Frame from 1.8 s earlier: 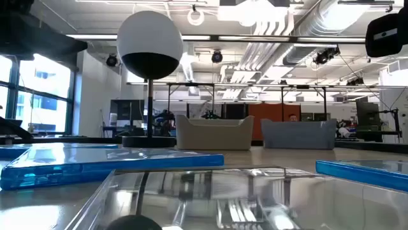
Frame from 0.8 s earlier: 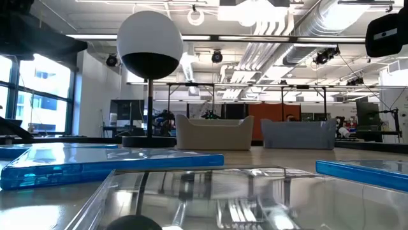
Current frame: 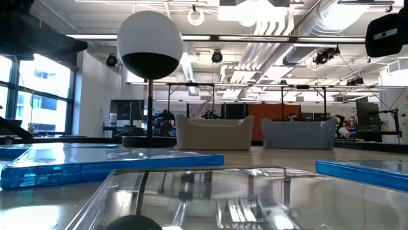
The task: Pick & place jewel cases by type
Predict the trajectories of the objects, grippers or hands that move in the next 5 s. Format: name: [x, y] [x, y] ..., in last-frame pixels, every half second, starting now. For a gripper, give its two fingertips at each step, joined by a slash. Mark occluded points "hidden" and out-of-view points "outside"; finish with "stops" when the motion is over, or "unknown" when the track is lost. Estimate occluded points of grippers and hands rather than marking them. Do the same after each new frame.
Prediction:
left gripper: [84, 47]/[87, 45] [84, 47]/[87, 45] [84, 47]/[87, 45] [84, 47]/[87, 45] [77, 47]/[82, 44] [70, 47]/[76, 44] [65, 48]/[72, 45] [67, 56]/[74, 55] [68, 63]/[77, 65] [54, 97]/[68, 95] [44, 120]/[60, 117]
right gripper: outside outside outside outside outside outside outside outside [339, 16]/[348, 15] [319, 23]/[326, 24] [264, 52]/[271, 56]

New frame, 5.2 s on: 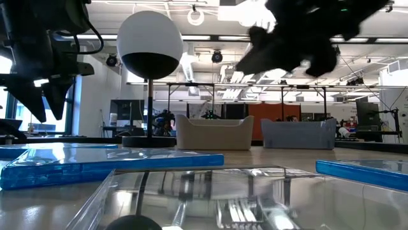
blue translucent disc case: [51, 149] [51, 149] [62, 150] [81, 151] [93, 151] [98, 151] [101, 151] [107, 151] [115, 151] [122, 150] [131, 149]
blue translucent disc case: [105, 164] [105, 164] [105, 164] [111, 165] [116, 165] [125, 166] [130, 167] [138, 168] [146, 168] [153, 168] [156, 167]
blue translucent disc case: [386, 173] [386, 173] [386, 173] [386, 173] [386, 173] [386, 173] [386, 173] [390, 172] [394, 171] stops
clear jewel case: [239, 204] [239, 204] [239, 204] [249, 204] [260, 204] [290, 204] [302, 204] [314, 205] [328, 205] [337, 206] [337, 206]
left gripper: [43, 122]/[59, 119] [40, 127]/[57, 125] [55, 139]/[74, 137] [75, 138]/[93, 136] [80, 143]/[96, 143] [93, 146]/[110, 146] [98, 146]/[116, 146] [98, 147]/[116, 146] [99, 147]/[117, 146] [100, 146]/[118, 145] [102, 144]/[120, 142]
right gripper: [235, 68]/[244, 73] [159, 100]/[167, 116] [158, 107]/[165, 125] [162, 123]/[174, 138] [150, 131]/[167, 147] [144, 131]/[162, 149] [145, 134]/[165, 149] [153, 138]/[169, 149] [164, 143]/[172, 149] [173, 147]/[177, 149] [179, 148]/[182, 149]

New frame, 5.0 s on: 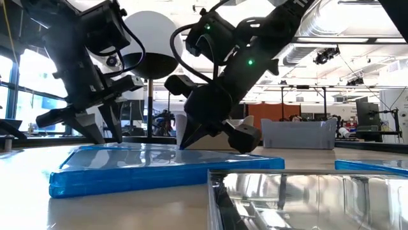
blue translucent disc case: [131, 149] [144, 149] [154, 149] [165, 150] [169, 149] [168, 144] [168, 138] [168, 133] [171, 129] [186, 113] [219, 79]
blue translucent disc case: [156, 167] [156, 167] [156, 167] [156, 167] [153, 167] [139, 165] [125, 164] [113, 162] stops
clear jewel case: [337, 206] [337, 206] [337, 206] [337, 206] [335, 206] [330, 205] [324, 205] [320, 204] stops
left gripper: [102, 144]/[120, 142] [105, 148]/[121, 142] [104, 151]/[122, 146] [116, 151]/[134, 145] [124, 150]/[141, 144] [135, 145]/[151, 137] [146, 140]/[160, 131] [156, 135]/[168, 125] [161, 131]/[170, 122] [176, 111]/[184, 103] [204, 66]/[213, 62]
right gripper: [179, 148]/[182, 149] [197, 146]/[201, 148] [204, 146]/[210, 150] [207, 148]/[214, 150] [214, 149]/[221, 151] [207, 147]/[218, 151] [200, 145]/[214, 151] [197, 137]/[213, 144] [210, 105]/[224, 112] [235, 64]/[249, 70] [282, 10]/[293, 10]

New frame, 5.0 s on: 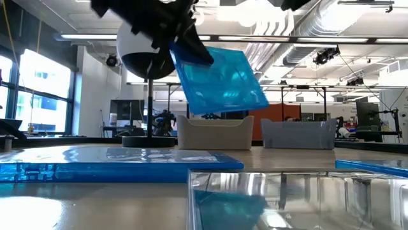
blue translucent disc case: [219, 79] [212, 89] [212, 95] [205, 104] [200, 119] [195, 125] [198, 129] stops
beige plastic bin: [214, 134] [214, 134] [208, 129] [206, 133] [202, 133] stops
left gripper: [204, 66]/[213, 62] [202, 77]/[208, 76] [203, 83]/[209, 83] [199, 90]/[205, 90] [195, 107]/[202, 109] [205, 77]/[212, 77] [210, 50]/[217, 46] [181, 29]/[188, 25] [149, 70]/[156, 64] [131, 149]/[147, 137] [139, 159]/[155, 142]
right gripper: [282, 10]/[293, 10] [286, 4]/[297, 4] [289, 14]/[301, 14] [293, 33]/[307, 33] [292, 31]/[305, 32] [292, 31]/[305, 32] [288, 29]/[302, 27] [260, 69]/[275, 70] [216, 125]/[227, 130] [199, 144]/[211, 150] [198, 152]/[208, 157]

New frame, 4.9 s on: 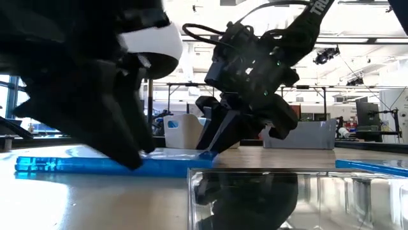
blue translucent disc case: [119, 160] [124, 160] [125, 160] [135, 158] [136, 159] [135, 160] [159, 157] [172, 133] [173, 106] [166, 98] [188, 75]
left gripper: [136, 169]/[152, 151] [152, 116]/[168, 103] [119, 150]/[143, 135] [109, 161]/[133, 139] [89, 166]/[117, 144] [79, 172]/[109, 152] [91, 171]/[120, 149] [126, 146]/[139, 109] [156, 124]/[155, 89] [159, 107]/[162, 82] [191, 75]/[192, 59]
right gripper: [196, 152]/[207, 157] [202, 153]/[214, 158] [203, 153]/[215, 158] [204, 153]/[218, 158] [204, 153]/[217, 158] [204, 153]/[217, 158] [212, 157]/[233, 162] [216, 158]/[237, 164] [217, 164]/[242, 165] [237, 140]/[251, 146] [266, 69]/[274, 73]

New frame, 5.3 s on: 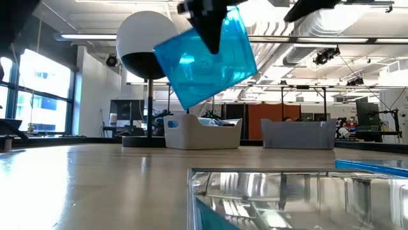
blue translucent disc case: [206, 59] [204, 86] [200, 106] [196, 124] stops
blue translucent disc case: [397, 171] [397, 171] [397, 171] [397, 171] [397, 171] [397, 171] [393, 170] [353, 164] [310, 157] stops
clear jewel case: [320, 204] [320, 204] [320, 204] [320, 204] [320, 204] [320, 204] [320, 204] [289, 203] [255, 202] stops
left gripper: [215, 54]/[213, 43] [208, 82]/[207, 75] [203, 89]/[205, 85] [198, 91]/[205, 89] [210, 80]/[216, 76] [207, 59]/[212, 56] [195, 37]/[200, 35] [195, 35]/[201, 32] [205, 42]/[212, 37] [265, 84]/[273, 76] [270, 133]/[279, 128]
right gripper: [284, 20]/[290, 21] [297, 47]/[304, 50] [298, 56]/[307, 59] [296, 60]/[306, 63] [301, 55]/[311, 56] [350, 77]/[371, 75] [401, 136]/[407, 142] [351, 129]/[358, 136] [294, 108]/[314, 114] [338, 125]/[380, 135] [336, 148]/[367, 166]

